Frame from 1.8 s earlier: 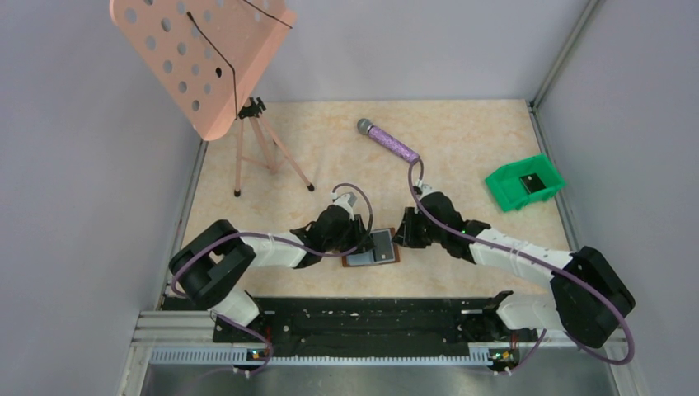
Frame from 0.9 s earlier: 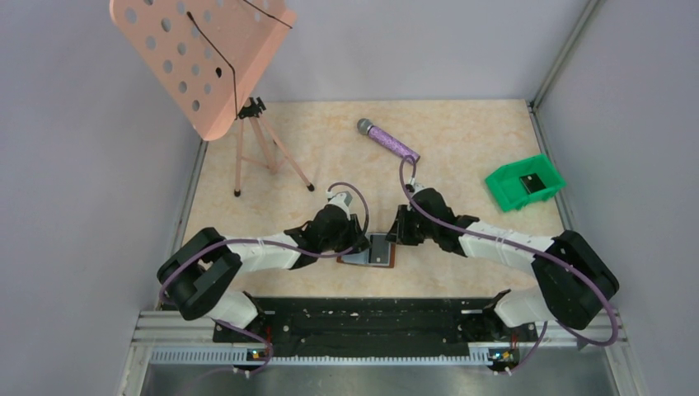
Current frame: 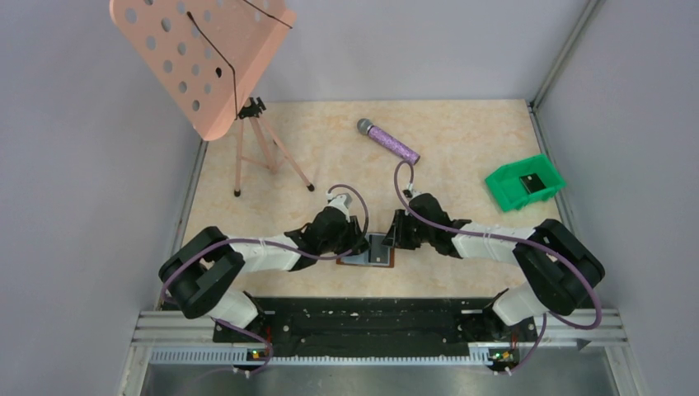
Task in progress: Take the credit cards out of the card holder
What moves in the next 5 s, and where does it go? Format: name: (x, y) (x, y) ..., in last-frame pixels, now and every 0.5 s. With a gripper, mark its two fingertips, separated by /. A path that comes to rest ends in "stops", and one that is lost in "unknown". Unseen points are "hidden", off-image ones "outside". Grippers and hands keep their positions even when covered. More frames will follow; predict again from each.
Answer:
black credit card: (379, 249) (379, 249) (376, 248) (374, 247) (371, 249) (368, 251) (367, 251) stops
robot's left gripper: (363, 246)/(370, 245) (364, 246)/(370, 246) (364, 248)/(370, 247) (362, 247)/(367, 246) (357, 247)/(363, 246) (351, 246)/(357, 244) (349, 245)/(355, 243) (349, 245)/(355, 244) (351, 248)/(357, 247) (354, 251)/(359, 250) (354, 245)/(354, 245)
robot's right gripper: (383, 243)/(388, 243) (384, 244)/(390, 245) (384, 243)/(386, 244) (384, 240)/(384, 240) (383, 239)/(387, 239) (374, 234)/(378, 235) (374, 246)/(377, 246) stops

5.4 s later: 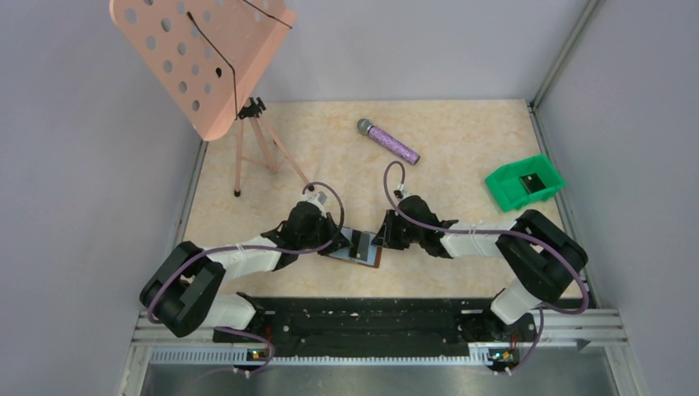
black credit card: (359, 246) (352, 242) (349, 238) (354, 241) (361, 252) (362, 256) (362, 255) (372, 232) (434, 187) (509, 170) (530, 182)
robot's left gripper: (351, 243)/(351, 243) (346, 243)/(346, 243) (340, 238)/(340, 238) (346, 237)/(346, 237) (352, 252)/(352, 252) (353, 252)/(353, 252) (353, 255)/(353, 255) (340, 237)/(358, 242) (309, 210)/(337, 220) (293, 213)/(323, 220) (288, 211)/(319, 217)
robot's right gripper: (373, 242)/(376, 243) (386, 232)/(390, 232) (379, 223)/(387, 223) (374, 230)/(384, 226) (369, 236)/(372, 228) (367, 242)/(369, 238) (368, 244)/(368, 244) (375, 224)/(375, 224) (441, 172)/(441, 172) (529, 170)/(529, 170) (544, 184)/(545, 184)

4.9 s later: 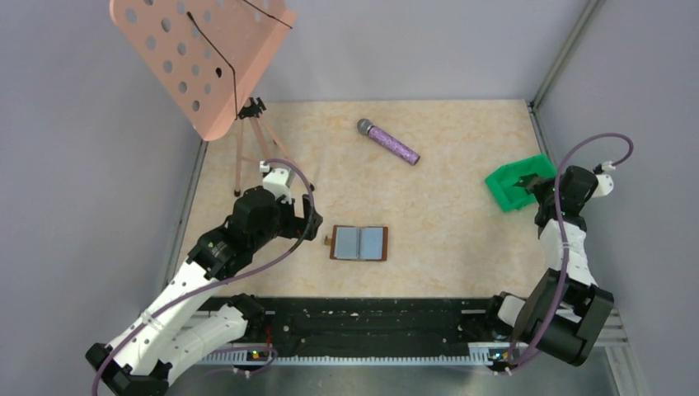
robot's right gripper: (540, 182)/(540, 183) (548, 183)/(548, 184) (551, 177)/(551, 177) (552, 172)/(552, 172) (550, 174)/(550, 174) (541, 177)/(541, 178) (543, 178)/(543, 178) (545, 177)/(545, 177) (545, 177)/(546, 178) (549, 172)/(551, 179) (535, 147)/(540, 155)

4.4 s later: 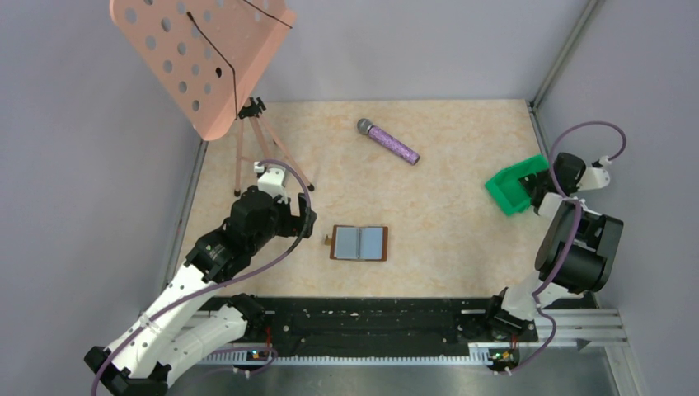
brown card holder: (358, 243) (358, 243) (358, 243) (358, 243) (358, 243) (365, 246) (372, 250) stops
robot's left gripper: (282, 209)/(314, 214) (283, 211)/(315, 215) (317, 228)/(342, 229) (324, 239)/(347, 236) (329, 243)/(350, 239) (341, 243)/(356, 239) (354, 248)/(360, 246) stops
robot's right gripper: (547, 173)/(550, 179) (545, 150)/(549, 157) (441, 184)/(450, 191) (383, 231)/(396, 234) (377, 241)/(387, 244) (388, 245)/(388, 245) (393, 245)/(404, 246) (385, 245)/(397, 247) (374, 245)/(381, 247) (369, 248)/(374, 249) (382, 247)/(389, 248)

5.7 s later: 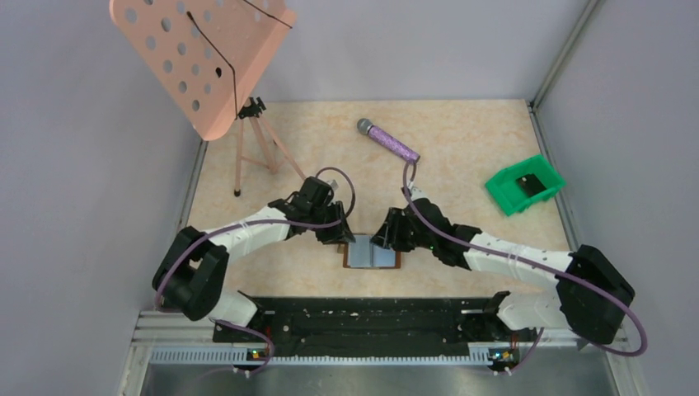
robot's left gripper: (347, 241)/(354, 239) (325, 240)/(334, 236) (329, 249)/(338, 245) (322, 242)/(332, 238) (297, 228)/(309, 223) (290, 231)/(302, 225) (289, 233)/(301, 227) (289, 233)/(302, 227) (300, 239)/(312, 233) (306, 241)/(318, 236) (308, 242)/(320, 236)
robot's right gripper: (372, 240)/(381, 241) (354, 245)/(372, 245) (379, 244)/(391, 242) (361, 240)/(381, 237) (348, 247)/(370, 244) (351, 254)/(373, 251) (353, 255)/(374, 252) stops

